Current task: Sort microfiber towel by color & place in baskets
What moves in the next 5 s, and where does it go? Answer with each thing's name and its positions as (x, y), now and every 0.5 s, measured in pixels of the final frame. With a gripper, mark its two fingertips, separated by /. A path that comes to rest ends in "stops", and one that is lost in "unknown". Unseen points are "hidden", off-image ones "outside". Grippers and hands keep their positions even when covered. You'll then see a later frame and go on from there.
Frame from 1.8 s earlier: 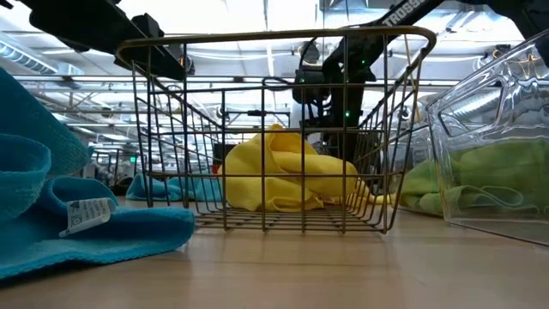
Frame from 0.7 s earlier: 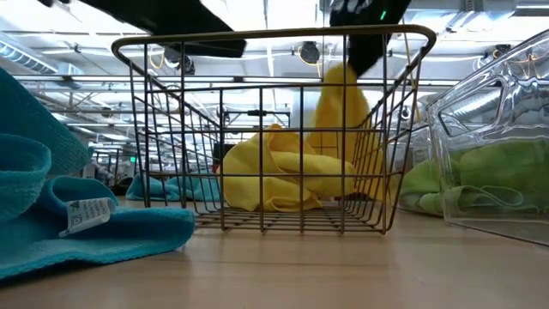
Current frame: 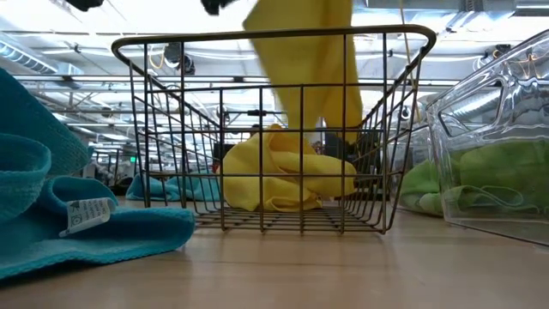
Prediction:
yellow towel: (309, 52) (259, 68) (263, 55) (265, 30) (266, 15) hidden (273, 7) hidden hidden hidden hidden
robot's right gripper: outside outside outside (297, 35)/(313, 43) outside outside outside outside outside outside outside

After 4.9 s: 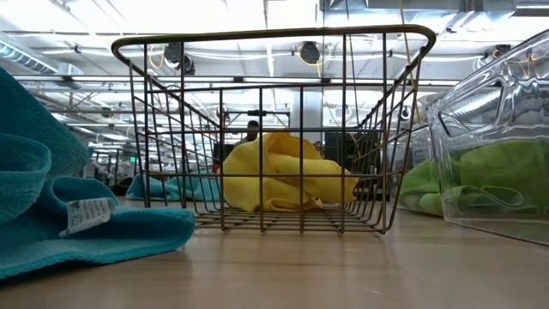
yellow towel: hidden hidden hidden (292, 37) (269, 99) (244, 152) (255, 163) (265, 174) stops
teal towel: (178, 187) (178, 187) (178, 187) (178, 187) (178, 187) (178, 187) (178, 187) (178, 187) (179, 184) (180, 181) (184, 165)
robot's left gripper: outside outside outside (235, 29)/(231, 19) (228, 58)/(239, 64) (214, 82)/(230, 92) (199, 127)/(211, 133) (188, 145)/(204, 144) (185, 182)/(199, 186) (190, 199)/(195, 201) (205, 151)/(206, 151)
robot's right gripper: outside outside outside (314, 3)/(315, 3) (291, 101)/(291, 102) (313, 94)/(308, 95) (367, 12)/(360, 26) (380, 21)/(378, 22) (376, 37)/(376, 35) (367, 44)/(370, 42) (358, 50)/(364, 47)

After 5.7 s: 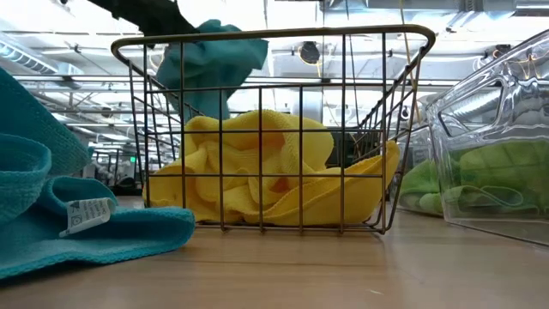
teal towel: (208, 67) (232, 47) (244, 46) (255, 50) (292, 41) (363, 16) (393, 13) (388, 13) (401, 10) (416, 7) hidden
robot's left gripper: (204, 43)/(204, 42) outside outside outside (230, 9)/outside outside outside outside outside outside outside
robot's right gripper: (280, 3)/(296, 1) outside (223, 36)/(247, 36) (226, 25)/(228, 25) (258, 21)/(259, 21) outside outside outside outside outside/(402, 15) outside

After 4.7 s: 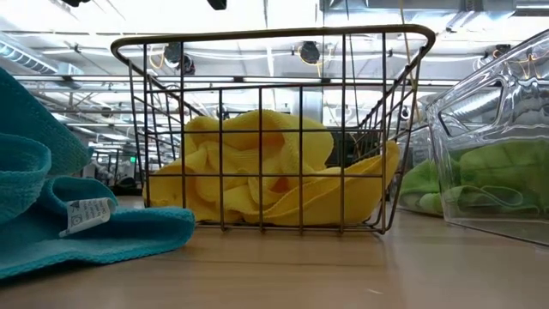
teal towel: hidden hidden (264, 4) (259, 3) (262, 5) (264, 5) (350, 5) hidden hidden (534, 24) (535, 86)
robot's right gripper: outside outside outside outside outside outside outside outside outside outside (543, 66)/(543, 67)

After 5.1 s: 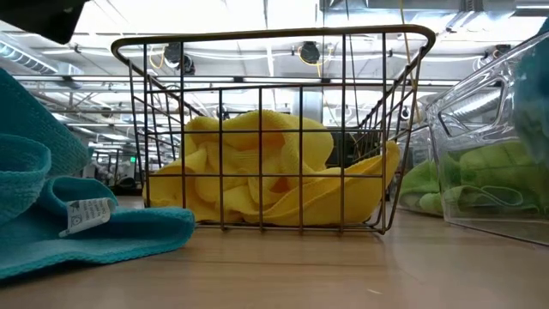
teal towel: (535, 99) (523, 112) (509, 156) (505, 165) stops
teal towel with white tag: (60, 197) (60, 197) (60, 197) (60, 197) (61, 204) (66, 213) (74, 149) (96, 86) (121, 26) hidden hidden
robot's left gripper: outside outside (90, 28)/outside (49, 32)/outside (8, 96)/outside outside outside outside outside outside outside
robot's right gripper: outside outside (522, 74)/(524, 84) outside outside outside outside outside outside outside outside

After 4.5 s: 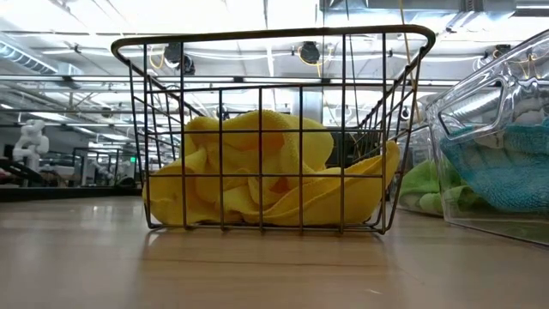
teal towel: (504, 165) (504, 165) (504, 165) (504, 165) (504, 165) (504, 165) (523, 165) (536, 158) (536, 156) (534, 158) (516, 187)
teal towel with white tag: hidden hidden hidden hidden (371, 21) (468, 47) (502, 90) (528, 97) (532, 99) (506, 64) (502, 133)
robot's right gripper: outside outside outside outside outside (500, 34)/(499, 34) outside outside outside outside outside

